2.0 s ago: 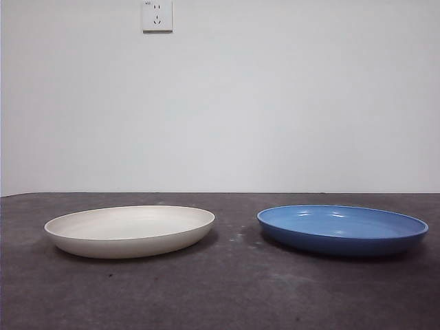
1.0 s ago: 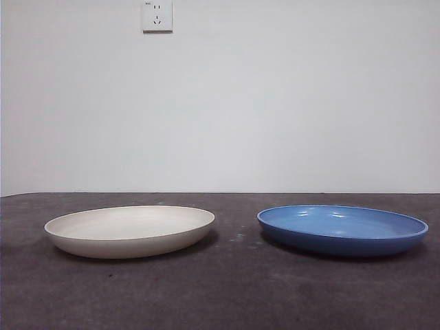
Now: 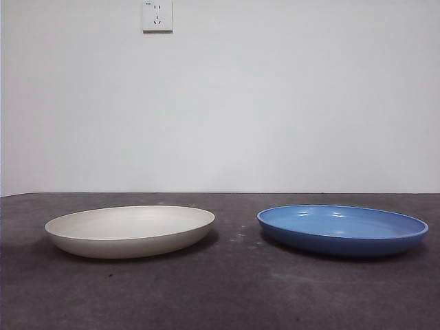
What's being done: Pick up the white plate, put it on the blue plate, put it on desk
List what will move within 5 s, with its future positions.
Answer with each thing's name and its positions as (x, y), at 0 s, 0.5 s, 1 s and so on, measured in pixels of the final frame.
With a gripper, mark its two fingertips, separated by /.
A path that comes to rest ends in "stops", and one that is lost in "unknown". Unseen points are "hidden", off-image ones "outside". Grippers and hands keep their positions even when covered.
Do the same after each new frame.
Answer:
white plate: (129, 231) (129, 231) (129, 231) (129, 231) (129, 231) (129, 231) (129, 231) (128, 229) (140, 207) (191, 151) (271, 137)
left gripper: outside outside (32, 29)/(86, 17) (27, 122)/(87, 100) (36, 181)/(96, 164) (43, 221)/(102, 206) (46, 233)/(91, 226) (62, 224)/(72, 225) (73, 192)/(82, 193) (123, 137)/(130, 138) (198, 130)/(206, 130)

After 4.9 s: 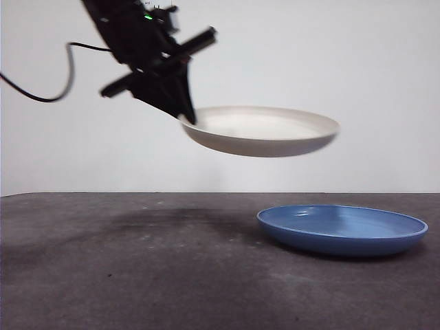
white plate: (259, 131) (317, 163) (334, 212) (339, 219) stops
left gripper: (187, 124)/(195, 124) (242, 154)/(248, 154) (255, 197)/(262, 197) (254, 200)/(283, 193) (238, 122)/(278, 108) outside outside (100, 42)/(129, 0) stops
right gripper: outside outside outside outside outside outside outside outside outside (393, 168)/(439, 182) (387, 211)/(435, 221)

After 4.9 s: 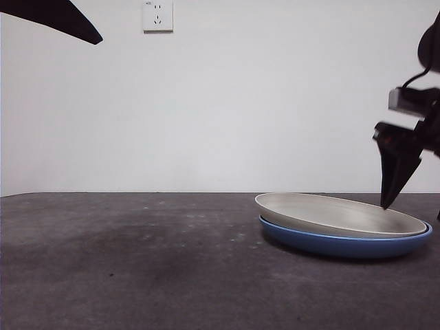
white plate: (340, 220) (340, 220) (340, 220) (343, 220) (337, 175) (289, 163) (248, 179) (233, 204) (232, 218) stops
blue plate: (345, 232) (345, 232) (345, 232) (346, 232) (340, 187) (292, 176) (251, 192) (236, 218) (235, 231) stops
right gripper: (384, 208)/(439, 219) (396, 218)/(427, 224) (408, 227)/(417, 228) (410, 225)/(418, 226) (402, 172)/(410, 173) (357, 161)/(364, 163) (318, 177)/(325, 179) (303, 201)/(310, 204) (296, 212)/(311, 218) (291, 186)/(321, 198) (303, 123)/(334, 139)

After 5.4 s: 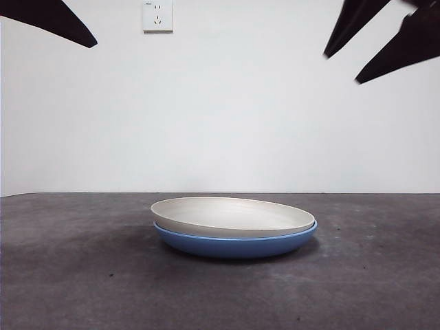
left gripper: (94, 45)/(125, 0) (94, 45)/(125, 0) (98, 39)/(123, 2) (106, 25)/(117, 8) (109, 20)/(113, 14) (103, 8)/(107, 6) outside outside outside outside outside
right gripper: (327, 56)/(358, 82) (370, 30)/(402, 64) (388, 22)/(413, 51) (396, 31)/(406, 43) (398, 35)/(404, 41) stops

